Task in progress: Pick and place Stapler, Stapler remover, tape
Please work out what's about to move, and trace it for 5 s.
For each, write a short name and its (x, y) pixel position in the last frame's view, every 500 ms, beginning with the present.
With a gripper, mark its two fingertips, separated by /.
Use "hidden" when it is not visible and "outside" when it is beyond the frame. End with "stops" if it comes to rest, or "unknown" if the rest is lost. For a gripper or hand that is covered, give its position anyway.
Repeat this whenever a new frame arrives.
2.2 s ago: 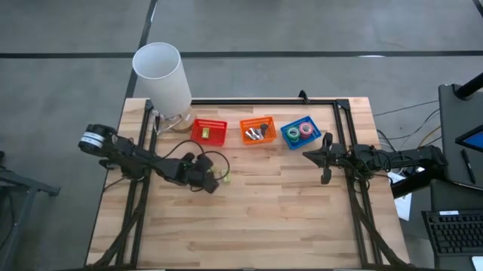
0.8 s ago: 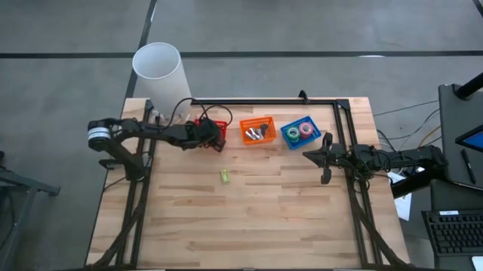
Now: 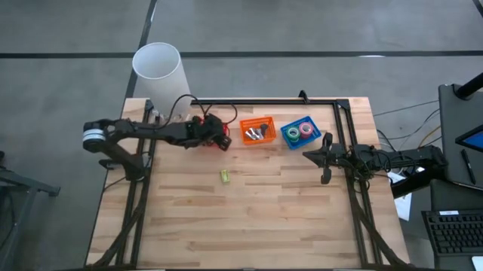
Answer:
robot's left gripper: (218, 126)/(226, 131) (228, 151)/(233, 158) (228, 171)/(226, 181) (228, 168)/(225, 177) (228, 166)/(231, 175) (230, 169)/(232, 179) (229, 168)/(234, 180) (228, 172)/(233, 186) (228, 176)/(232, 188) (228, 176)/(231, 187) (219, 153)/(224, 164)

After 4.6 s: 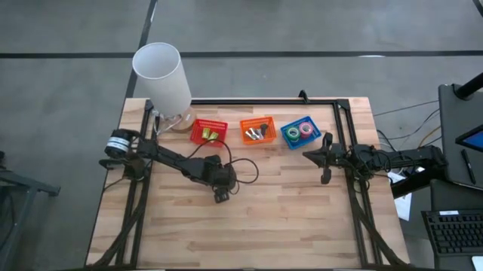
robot's left gripper: (226, 175)/(229, 186) (217, 140)/(224, 151) (210, 123)/(219, 131) (210, 126)/(219, 133) (210, 126)/(218, 134) (224, 141)/(224, 142) (233, 159)/(233, 159) (210, 164)/(210, 164) (199, 164)/(199, 165) (192, 163)/(192, 163) (190, 160)/(190, 161)

